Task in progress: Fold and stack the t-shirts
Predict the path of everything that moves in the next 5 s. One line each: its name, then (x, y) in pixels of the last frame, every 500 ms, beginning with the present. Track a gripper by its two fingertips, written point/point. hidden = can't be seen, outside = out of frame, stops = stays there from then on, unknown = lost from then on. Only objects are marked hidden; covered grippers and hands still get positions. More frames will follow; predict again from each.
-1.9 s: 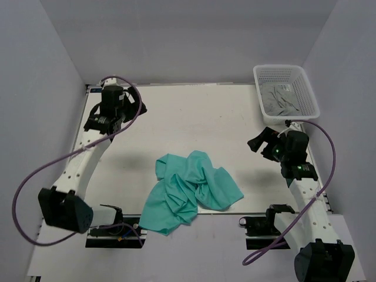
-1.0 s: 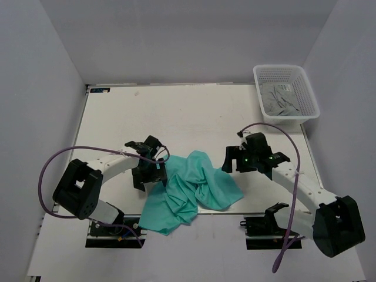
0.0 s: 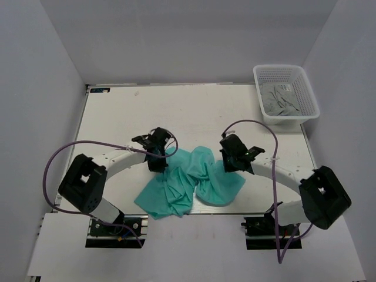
teal t-shirt: (189, 182) (195, 132) (184, 136) (182, 149) (184, 152) (184, 149) (187, 147) (192, 146) (186, 129) (193, 129) (183, 161)
robot's left gripper: (163, 171)/(163, 171) (148, 122)/(148, 122) (115, 112)/(115, 112) (143, 134)/(160, 130) (134, 168)/(153, 161) (137, 181)/(155, 175) (153, 168)/(153, 168) (156, 153)/(156, 153) (132, 102)/(132, 102) (97, 107)/(97, 107) (146, 120)/(149, 118)
robot's right gripper: (227, 167)/(227, 167) (240, 129)/(240, 129) (274, 119)/(274, 119) (236, 137)/(253, 138) (239, 141)/(258, 144) (241, 148)/(258, 153) (243, 154)/(257, 159) (246, 150)/(246, 150) (276, 103)/(276, 103) (315, 97)/(315, 97) (256, 126)/(256, 126)

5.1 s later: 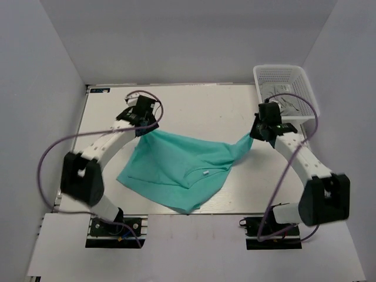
teal t-shirt: (181, 168) (181, 167) (181, 167) (181, 166) (184, 164) (183, 164) (183, 165) (183, 165) (182, 165) (189, 158) (202, 135)
robot's left gripper: (143, 130)/(152, 126) (149, 134)/(167, 129) (173, 176)/(190, 178) (180, 179)/(182, 179) (180, 169)/(184, 170) (175, 171)/(184, 173) (179, 172)/(186, 174) (181, 171)/(181, 171) (181, 164)/(181, 164) (171, 133)/(171, 133) (156, 103)/(156, 103)
robot's right gripper: (252, 133)/(254, 134) (244, 135)/(262, 141) (234, 154)/(249, 160) (239, 150)/(255, 157) (237, 147)/(252, 153) (237, 146)/(252, 153) (237, 146)/(252, 153) (239, 147)/(251, 152) (243, 150)/(244, 150) (250, 124)/(250, 124) (276, 100)/(276, 100)

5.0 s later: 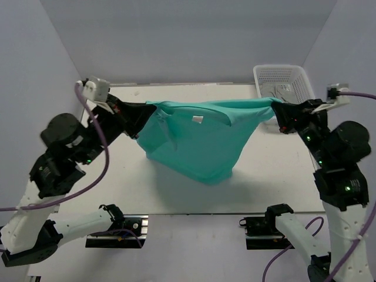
teal t-shirt: (201, 134) (208, 147) (213, 163) (208, 162) (204, 159) (201, 159) (204, 158) (207, 158) (207, 158) (207, 158) (204, 156)
robot's left gripper: (156, 103)/(156, 103) (133, 107)/(133, 107) (184, 87)/(184, 87) (153, 111)/(168, 108) (177, 104)/(194, 105) (175, 118)/(191, 118) (146, 155)/(163, 150) (160, 142)/(178, 141) (164, 136)/(180, 138) (168, 137)/(172, 138) (156, 130)/(156, 130)
robot's right gripper: (274, 101)/(274, 101) (319, 109)/(319, 109) (265, 87)/(265, 87) (231, 102)/(248, 106) (226, 137)/(242, 140) (225, 162)/(241, 166) (218, 128)/(234, 131) (223, 128)/(239, 129) (222, 155)/(237, 158) stops

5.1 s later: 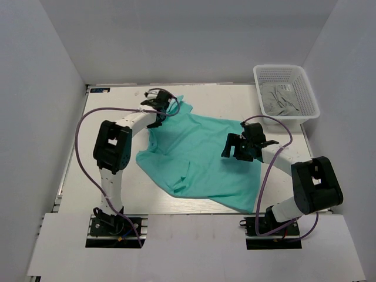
teal t-shirt: (203, 155) (202, 155) (203, 156) (202, 150) (197, 140) (193, 135) (193, 135) (193, 134) (193, 134) (193, 134) (189, 141)
robot's left gripper: (147, 127)/(147, 127) (120, 116)/(137, 113) (152, 115)/(168, 114) (160, 118)/(176, 118) (145, 109)/(161, 106) (140, 112)/(156, 107) (175, 133)/(193, 133) (174, 149)/(191, 151) (177, 147)/(187, 148) (181, 145)/(181, 145) (154, 167)/(154, 167)
robot's right gripper: (223, 155)/(238, 158) (225, 155)/(240, 158) (228, 152)/(245, 155) (234, 148)/(251, 153) (226, 127)/(242, 129) (213, 117)/(229, 116) (232, 147)/(249, 151) (234, 149)/(249, 154) stops

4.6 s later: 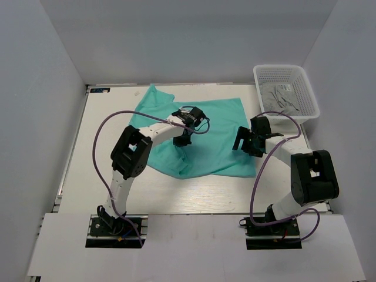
teal t-shirt: (193, 134) (187, 143) (183, 150) (183, 154) (183, 149) (183, 136) (184, 130) (184, 130) (184, 130) (184, 129) (188, 133)
robot's left gripper: (179, 145)/(179, 145) (149, 181)/(149, 181) (136, 202)/(157, 196) (150, 152)/(169, 147) (141, 148)/(157, 141) (147, 123)/(162, 118) (144, 120)/(161, 116) (131, 184)/(149, 175) (145, 190)/(147, 189) (148, 185)/(148, 185) (142, 186)/(142, 186)
robot's right gripper: (234, 148)/(250, 154) (234, 148)/(250, 154) (232, 147)/(247, 152) (233, 144)/(249, 149) (232, 146)/(248, 151) (231, 136)/(247, 142) (233, 128)/(249, 132) (238, 146)/(254, 152) (240, 147)/(256, 154) (242, 160)/(258, 167) (249, 164)/(249, 164)

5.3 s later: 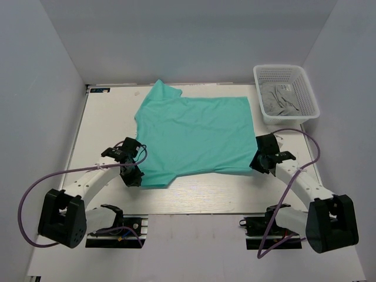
teal t-shirt: (190, 136) (192, 132) (192, 126) (192, 122) (192, 121) (192, 121) (190, 122) (188, 139) stops
robot's left gripper: (139, 184)/(139, 184) (149, 156)/(149, 156) (151, 117)/(151, 117) (153, 110)/(153, 110) (147, 106)/(163, 99) (144, 137)/(160, 130) (139, 145)/(154, 137) (135, 163)/(151, 154) (152, 153)/(168, 146) (161, 139)/(177, 133) (164, 126)/(179, 122)
robot's right gripper: (254, 167)/(254, 167) (249, 163)/(249, 163) (251, 139)/(251, 139) (252, 131)/(252, 131) (241, 118)/(258, 125) (228, 139)/(244, 144) (229, 142)/(244, 147) (227, 164)/(243, 167) (226, 151)/(243, 154) (227, 153)/(244, 156) (230, 148)/(246, 151)

